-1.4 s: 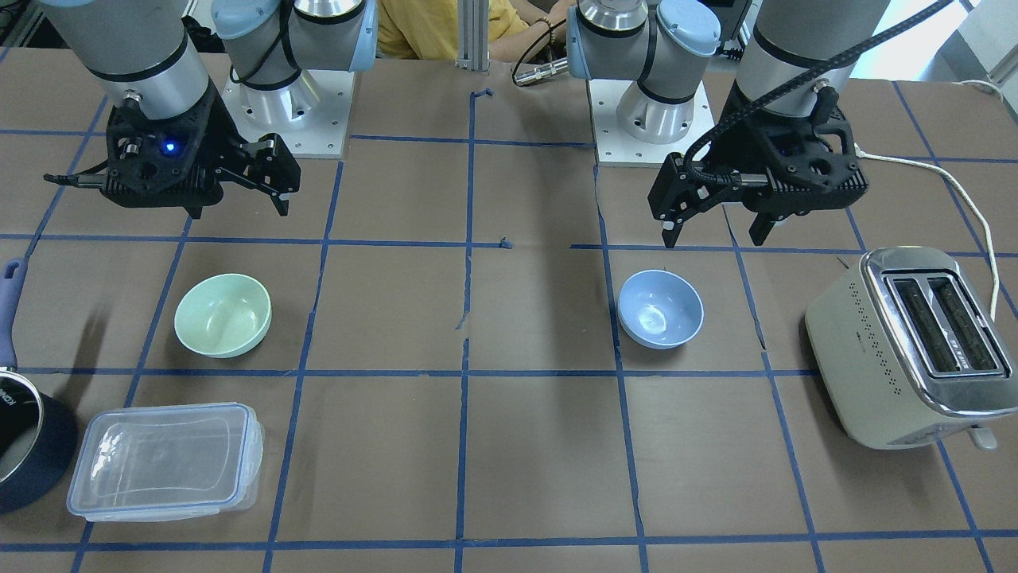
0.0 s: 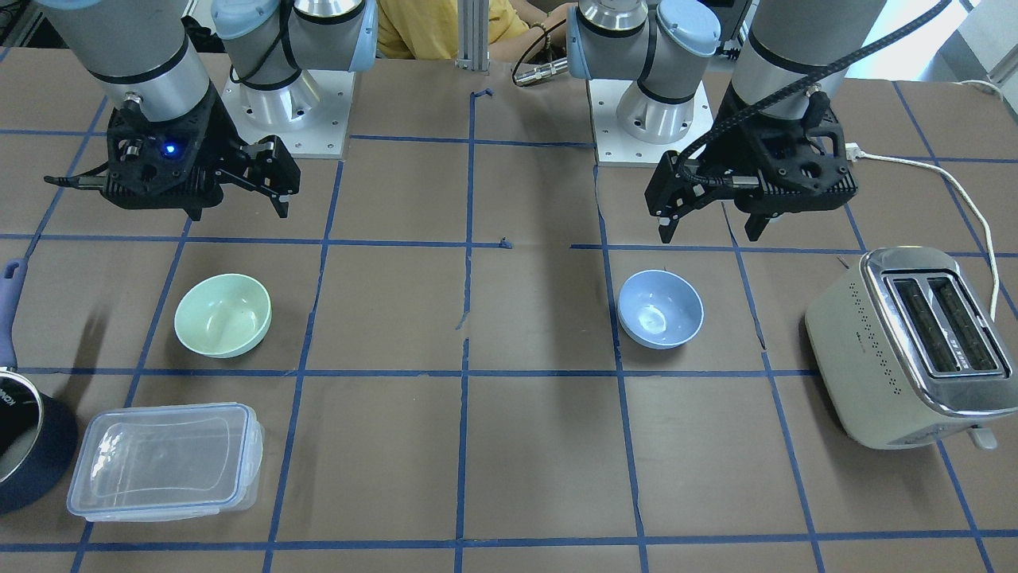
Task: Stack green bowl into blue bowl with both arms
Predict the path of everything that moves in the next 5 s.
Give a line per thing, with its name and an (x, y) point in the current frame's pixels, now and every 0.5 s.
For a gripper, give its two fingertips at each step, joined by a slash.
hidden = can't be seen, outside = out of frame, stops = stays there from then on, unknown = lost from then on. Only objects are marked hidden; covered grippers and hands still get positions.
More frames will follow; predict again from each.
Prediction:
blue bowl: (660, 309) (660, 309) (660, 309) (660, 309) (660, 309) (656, 308) (651, 307) (605, 322) (535, 346) (480, 366) (459, 378)
robot's left gripper: (749, 232)/(671, 237) (749, 232)/(670, 236) (752, 239)/(675, 241) (783, 268)/(716, 268) (757, 304)/(701, 305) (718, 310)/(670, 309) (693, 312)/(683, 312) (667, 310)/(665, 310) (572, 333)/(570, 334) (512, 353)/(510, 353) (502, 364)/(500, 365)
robot's right gripper: (283, 213)/(203, 215) (283, 212)/(203, 215) (283, 212)/(203, 215) (281, 218)/(204, 220) (287, 228)/(216, 230) (301, 279)/(234, 284) (300, 282)/(238, 297) (297, 284)/(238, 299) (293, 287)/(236, 303) (290, 296)/(238, 310) (276, 303)/(254, 310)

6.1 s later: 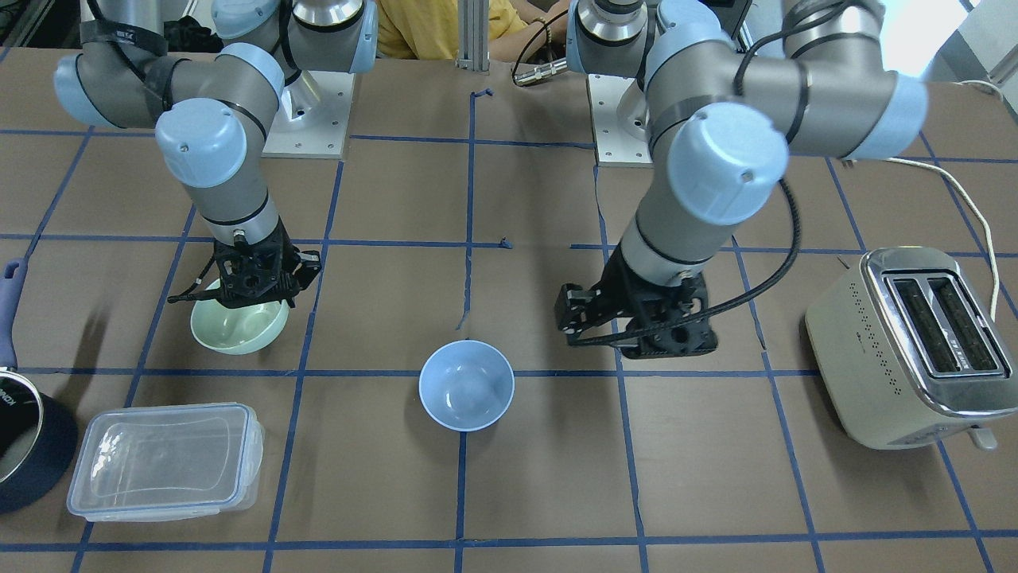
green bowl: (240, 315) (308, 319) (375, 322) (422, 336) (459, 356) (463, 364) (464, 373) stops
robot's left gripper: (653, 321)/(596, 322) (746, 244)/(669, 242) (738, 234)/(659, 229) stops
robot's right gripper: (299, 302)/(295, 303) (348, 305)/(345, 305) (431, 332)/(428, 331) (477, 353)/(474, 352) (509, 375)/(506, 373) (516, 378)/(500, 372) (508, 379)/(449, 358) (420, 353)/(347, 334) (303, 287)/(222, 275) (263, 244)/(183, 233) (270, 219)/(192, 210)

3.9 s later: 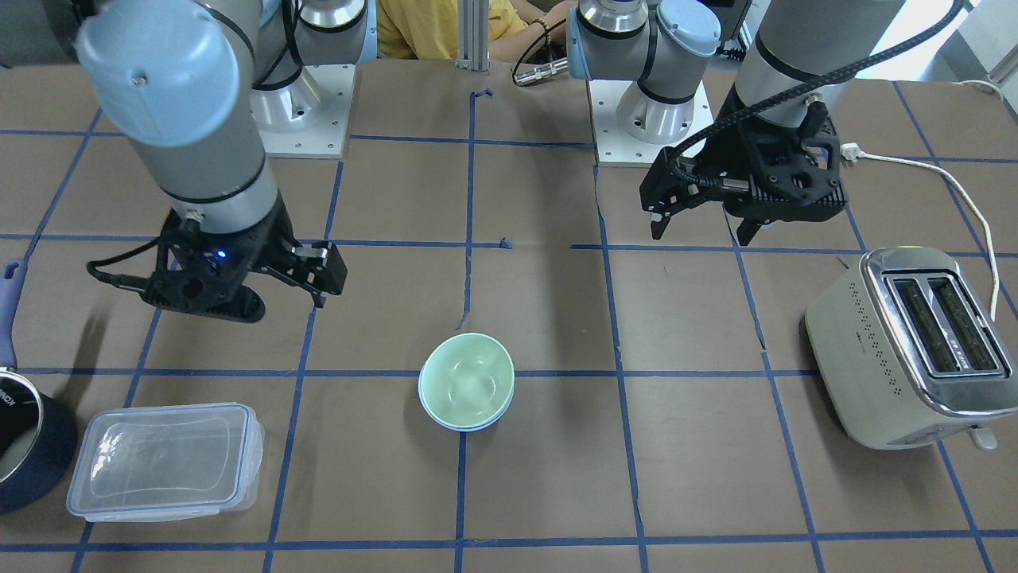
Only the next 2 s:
robot's right gripper: (322, 302)/(242, 289) (265, 250)/(185, 239) (268, 223)/(189, 214) (273, 206)/(194, 197) (273, 201)/(194, 192)

